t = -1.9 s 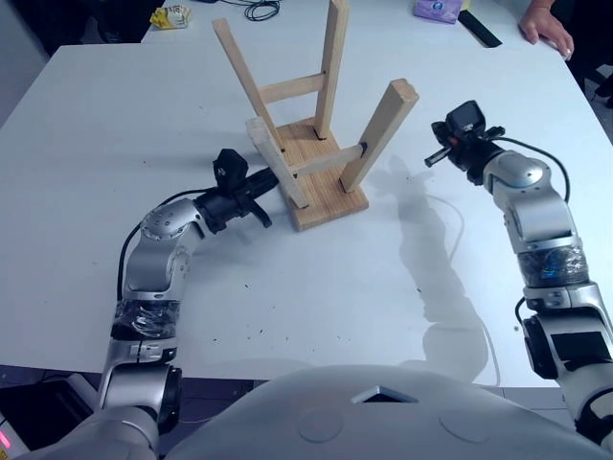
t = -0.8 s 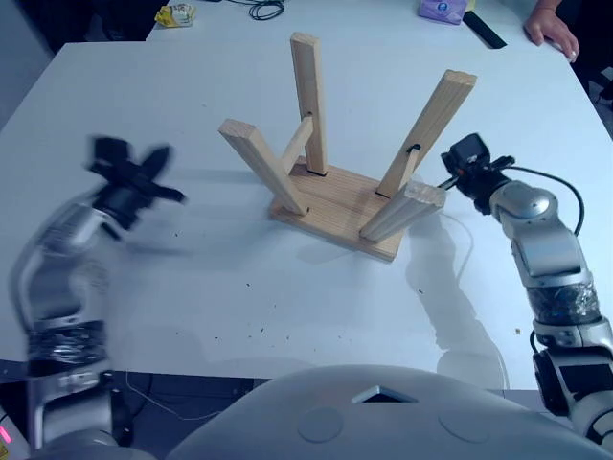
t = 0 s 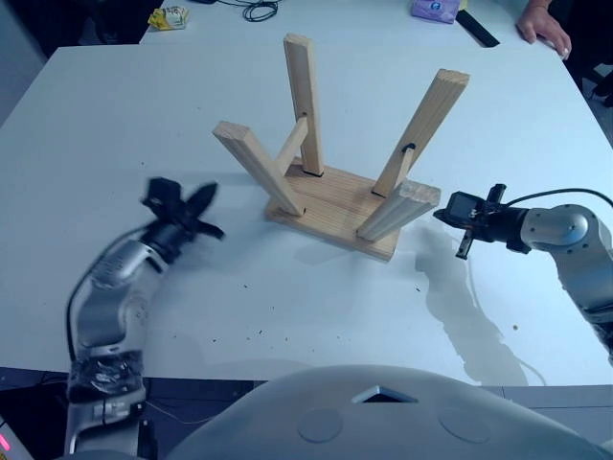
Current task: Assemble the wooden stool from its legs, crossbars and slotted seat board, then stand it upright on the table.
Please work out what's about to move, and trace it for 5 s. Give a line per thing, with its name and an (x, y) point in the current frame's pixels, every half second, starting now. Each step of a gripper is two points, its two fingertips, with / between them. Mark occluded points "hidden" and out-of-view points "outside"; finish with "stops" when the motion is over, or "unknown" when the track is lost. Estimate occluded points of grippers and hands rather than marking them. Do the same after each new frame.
wooden stool: (339, 169) (342, 169) (355, 171) (360, 176) (359, 176) (357, 177) (357, 177) (359, 177) (363, 177) (363, 177) (362, 170)
left gripper: (214, 183)/(216, 186) (260, 200)/(262, 203) (277, 215)/(279, 219) (280, 237)/(281, 241) (270, 231)/(271, 235) (260, 225)/(261, 228) (270, 230)/(272, 233) (276, 236)/(278, 239) (274, 241)/(276, 244) (274, 236)/(276, 240) (272, 203)/(274, 207)
right gripper: (433, 215)/(435, 212) (412, 212)/(414, 209) (408, 209)/(410, 205) (404, 204)/(406, 201) (410, 220)/(412, 217) (416, 236)/(417, 233) (418, 238)/(419, 235) (424, 239)/(425, 236) (434, 243)/(435, 239) (444, 236)/(445, 232) (447, 223)/(448, 219)

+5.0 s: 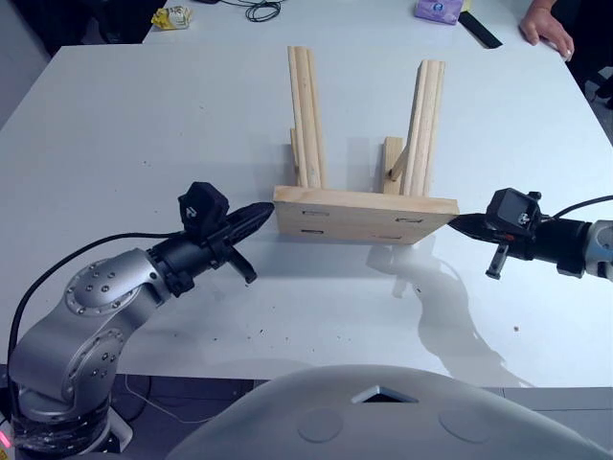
wooden stool: (362, 170) (353, 181) (352, 183) (350, 178) (344, 179) (342, 187) (341, 191) (340, 189) (338, 186) (336, 184) (337, 140)
left gripper: (272, 203)/(274, 207) (264, 233)/(270, 241) (254, 249)/(266, 272) (266, 223)/(277, 248) (273, 241)/(283, 265) (264, 246)/(272, 272) (268, 246)/(276, 271) (276, 244)/(285, 269) (276, 244)/(284, 267) (270, 244)/(279, 261) (263, 201)/(274, 213)
right gripper: (447, 223)/(448, 219) (443, 228)/(450, 214) (434, 261)/(435, 230) (412, 244)/(415, 217) (410, 243)/(413, 216) (410, 256)/(412, 227) (406, 261)/(409, 232) (401, 259)/(404, 232) (399, 256)/(404, 232) (402, 253)/(410, 231) (421, 187)/(432, 175)

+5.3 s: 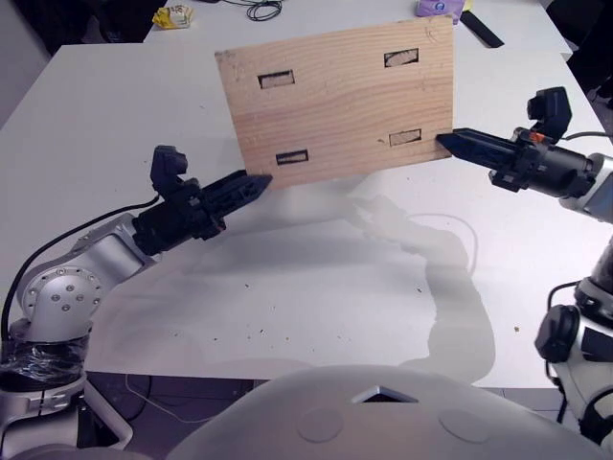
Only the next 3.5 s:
wooden stool: (338, 107) (328, 82) (307, 89) (379, 82) stops
left gripper: (259, 170)/(272, 177) (244, 107)/(251, 103) (210, 75)/(214, 62) (77, 113)/(88, 103) (57, 55)/(81, 49) (85, 0)/(131, 0) (155, 0)/(206, 0) (158, 0)/(207, 0)
right gripper: (436, 138)/(448, 133) (421, 79)/(426, 88) (396, 54)/(400, 66) (475, 49)/(466, 92) (526, 10)/(511, 43) (512, 0)/(494, 0) (481, 0)/(456, 0) (498, 0)/(465, 0)

